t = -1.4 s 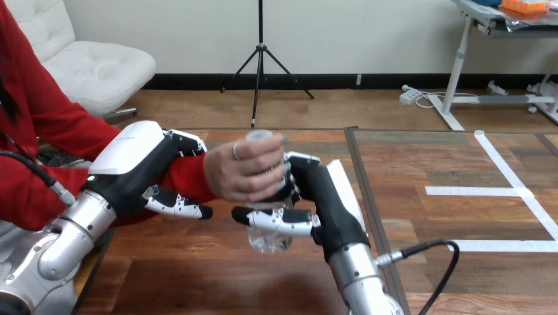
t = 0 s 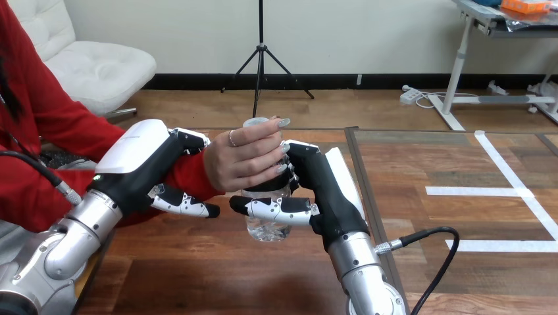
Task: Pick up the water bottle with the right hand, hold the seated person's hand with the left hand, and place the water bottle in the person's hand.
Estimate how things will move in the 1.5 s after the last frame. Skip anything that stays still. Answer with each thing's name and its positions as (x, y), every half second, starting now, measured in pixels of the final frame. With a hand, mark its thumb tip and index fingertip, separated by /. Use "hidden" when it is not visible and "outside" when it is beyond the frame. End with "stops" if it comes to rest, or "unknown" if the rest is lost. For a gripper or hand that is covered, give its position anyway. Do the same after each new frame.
left robot hand: (218, 211)/(211, 146) (221, 212)/(213, 144) (225, 213)/(220, 137) (230, 213)/(228, 129)
right robot hand: (230, 203)/(276, 148) (231, 207)/(276, 145) (234, 208)/(274, 138) (238, 207)/(272, 129)

